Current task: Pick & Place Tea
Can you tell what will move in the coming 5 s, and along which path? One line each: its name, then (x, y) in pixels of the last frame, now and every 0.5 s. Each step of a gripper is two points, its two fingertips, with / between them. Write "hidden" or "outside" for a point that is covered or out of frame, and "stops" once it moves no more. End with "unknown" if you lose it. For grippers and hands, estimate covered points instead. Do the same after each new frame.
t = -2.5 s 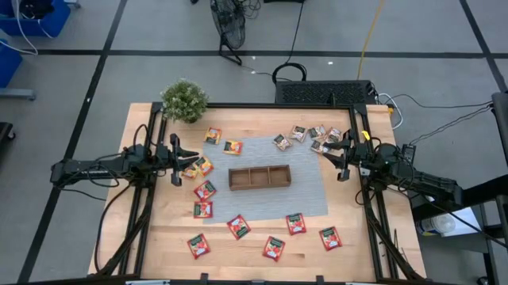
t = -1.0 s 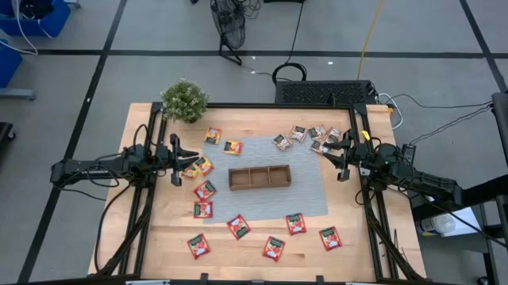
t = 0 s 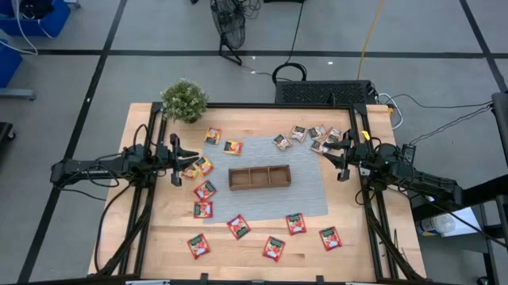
robot's right gripper: (320, 154)/(321, 147) (320, 154)/(321, 147) (321, 153)/(321, 148) (321, 141)/(324, 135) (325, 141)/(330, 135) (332, 142)/(337, 137) (330, 139)/(334, 134) (329, 140)/(334, 135) (331, 139)/(336, 135) (332, 136)/(332, 136) (326, 136)/(326, 136)

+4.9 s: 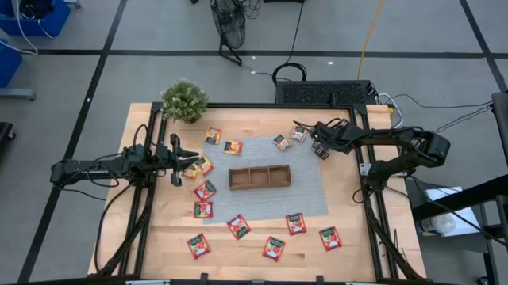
brown tea bag: hidden (304, 134) (282, 145) (270, 152) (279, 169) stops
robot's right gripper: (329, 136)/(329, 136) (313, 132)/(313, 132) (285, 146)/(285, 146) (273, 150)/(273, 150) (283, 169)/(283, 169) (280, 169)/(280, 169) (279, 168)/(279, 168) (278, 167)/(278, 167) (280, 165)/(280, 165) (277, 164)/(277, 163) (274, 157)/(275, 151)

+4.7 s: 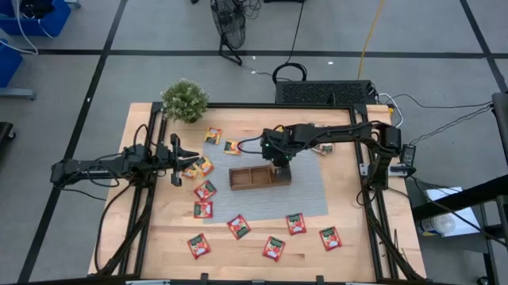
robot's right gripper: (275, 163)/(275, 160) (271, 159)/(271, 153) (279, 172)/(279, 172) (276, 176)/(276, 176) (276, 176)/(276, 176) (274, 175)/(274, 175) (273, 175)/(273, 175) (275, 163)/(275, 163) (276, 170)/(276, 170) (279, 180)/(279, 180) (278, 170)/(278, 170)

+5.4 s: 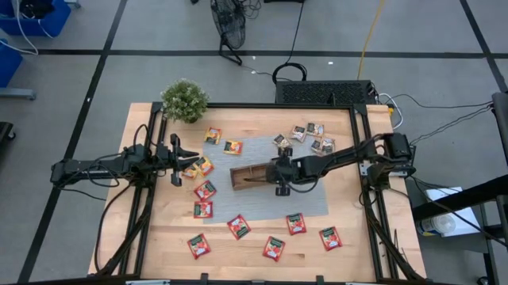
robot's right gripper: (273, 168)/(273, 168) (277, 173)/(277, 173) (276, 173)/(276, 173) (275, 169)/(275, 169) (275, 172)/(275, 172) (297, 151)/(297, 151) (309, 140)/(313, 135) (320, 124)/(328, 121) (312, 129)/(321, 127) (315, 128)/(319, 127) (317, 128)/(317, 128)

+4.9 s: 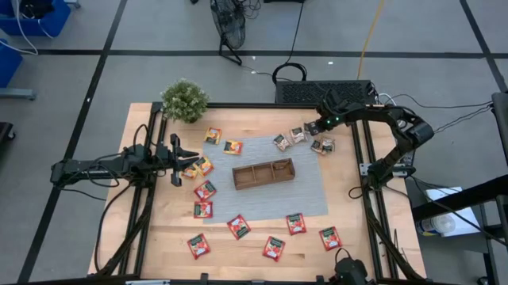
brown tea bag: (312, 127) (307, 123) (299, 138) (295, 148) (291, 149) (288, 147) stops
robot's left gripper: (200, 155)/(201, 158) (200, 155)/(201, 158) (200, 154)/(200, 158) (198, 155)/(198, 158) (209, 137)/(209, 140) (262, 144)/(263, 146) (278, 146)/(280, 153) (277, 144)/(280, 153) (276, 140)/(280, 149) (278, 145)/(280, 152) (280, 151)/(280, 152)
robot's right gripper: (316, 128)/(317, 128) (313, 120)/(314, 120) (305, 135)/(305, 135) (300, 145)/(301, 145) (299, 145)/(300, 145) (291, 142)/(291, 142) (292, 140)/(292, 140) (291, 142)/(292, 142) (291, 145)/(291, 145) stops

